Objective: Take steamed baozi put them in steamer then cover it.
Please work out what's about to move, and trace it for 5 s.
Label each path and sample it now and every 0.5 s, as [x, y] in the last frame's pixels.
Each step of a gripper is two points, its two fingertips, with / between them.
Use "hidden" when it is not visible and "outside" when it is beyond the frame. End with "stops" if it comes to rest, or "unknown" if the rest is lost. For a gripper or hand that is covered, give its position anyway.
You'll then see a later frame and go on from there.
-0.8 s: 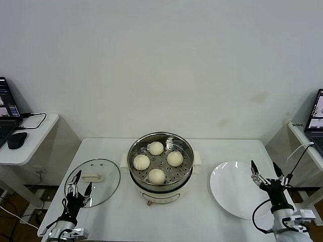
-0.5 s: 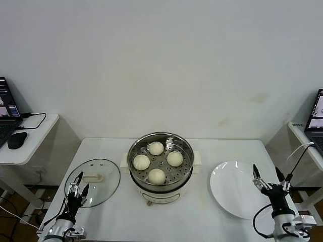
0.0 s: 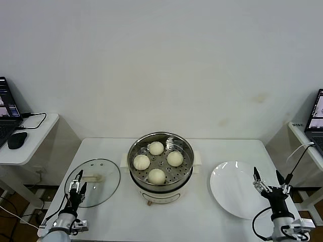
glass lid with cream handle: [92, 183] [92, 183] [92, 183] [92, 183] [92, 183] [91, 182] [88, 181] [81, 177] [74, 167] [84, 160] [108, 156]
robot's left gripper: [83, 172]/[88, 183] [84, 167]/[88, 179] [86, 164]/[89, 176] [86, 161]/[89, 173] [85, 161]/[88, 172] [85, 167]/[87, 170] [83, 169]/[83, 171] [78, 164]/[79, 165] [62, 151]/[63, 153] [70, 141]/[71, 143] [95, 136]/[96, 138]
robot's right gripper: [279, 173]/[258, 169] [279, 176]/[258, 171] [280, 177]/[259, 173] [280, 178]/[259, 173] [280, 178]/[260, 174] [283, 179]/[262, 175] [281, 178]/[260, 173] [277, 174]/[257, 170] [276, 172]/[255, 168] [273, 170]/[252, 166] [275, 173]/[253, 169]

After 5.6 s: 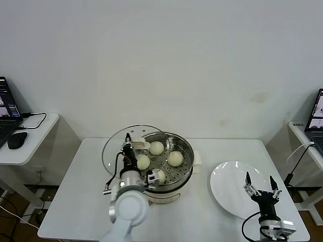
glass lid with cream handle: [136, 153] [158, 151] [163, 156] [162, 157] stops
robot's left gripper: [128, 134]/[128, 135] [151, 131]/[152, 133] [158, 136]/[158, 138] [158, 138]/[159, 140] [158, 139]/[158, 140] [158, 140]/[158, 142] [159, 140]/[160, 144] [160, 137]/[163, 151] [146, 136]/[154, 151] [105, 140]/[125, 152] [87, 168]/[111, 175]
robot's right gripper: [273, 178]/[251, 174] [275, 181]/[253, 176] [274, 181]/[252, 176] [273, 181]/[251, 177] [272, 182]/[251, 177] [272, 182]/[250, 177] [271, 182]/[250, 178] [271, 182]/[249, 178] [266, 182]/[245, 178] [257, 181]/[237, 180] [250, 187]/[230, 187]

